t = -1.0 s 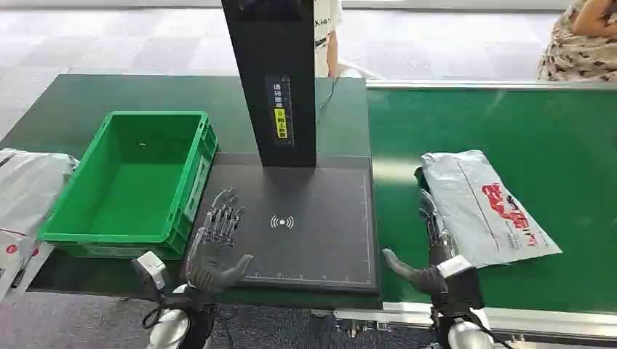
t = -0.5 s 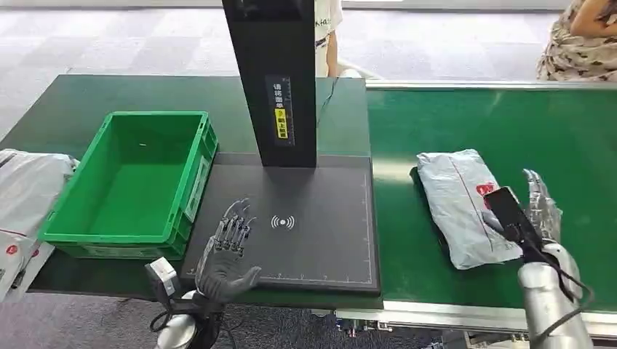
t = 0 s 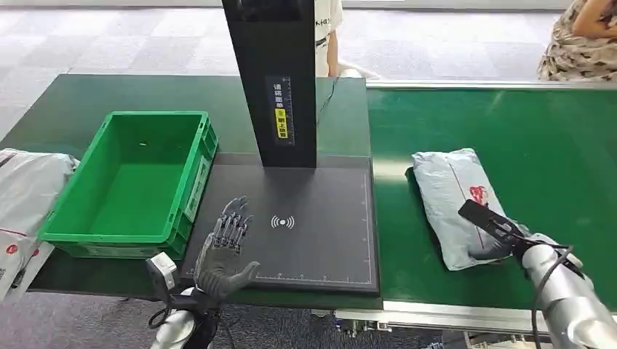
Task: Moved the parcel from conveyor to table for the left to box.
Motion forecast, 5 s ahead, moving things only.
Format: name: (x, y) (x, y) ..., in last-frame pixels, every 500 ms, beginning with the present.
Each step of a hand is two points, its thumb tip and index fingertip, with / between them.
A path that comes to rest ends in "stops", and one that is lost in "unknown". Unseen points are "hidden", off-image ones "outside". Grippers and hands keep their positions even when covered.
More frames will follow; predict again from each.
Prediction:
grey plastic parcel with red print: (461, 209) (456, 205) (416, 219) (377, 234) (345, 244) (327, 248) (324, 256) (323, 262) (329, 262) (330, 258) (306, 240)
grey plastic parcel with small red logo: hidden hidden hidden hidden hidden (615, 141) (614, 148) (613, 164) (611, 173) (609, 178) (606, 182)
left robot hand: (257, 263)/(252, 217) (256, 275)/(249, 228) (243, 261)/(234, 217) (230, 248)/(219, 206) (225, 240)/(212, 198) (230, 238)/(217, 195) (262, 257)/(250, 208) (292, 261)/(282, 198) (307, 273)/(307, 221) (303, 265)/(309, 233) (271, 240)/(272, 218)
right robot hand: (469, 254)/(500, 219) (471, 238)/(490, 212) (438, 245)/(454, 205) (405, 252)/(419, 199) (378, 258)/(387, 198) (362, 262)/(360, 206) (362, 247)/(361, 177) (358, 256)/(362, 174) (358, 249)/(371, 172) (356, 242)/(375, 172) (359, 240)/(374, 177)

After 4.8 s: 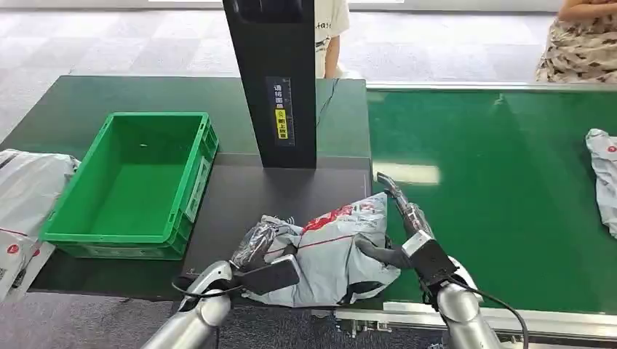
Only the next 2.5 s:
grey plastic parcel with red print: (327, 255) (276, 217) (225, 178) (193, 166) (175, 174) (157, 181)
left robot hand: (295, 253)/(297, 229) (236, 220)/(234, 201) (176, 188)/(171, 172) (163, 177)/(153, 156) (181, 182)/(165, 150) (198, 187)/(177, 144)
right robot hand: (356, 241)/(377, 174) (363, 238)/(369, 181) (370, 235)/(361, 187) (370, 235)/(360, 187) (364, 239)/(365, 182) (358, 243)/(369, 177)

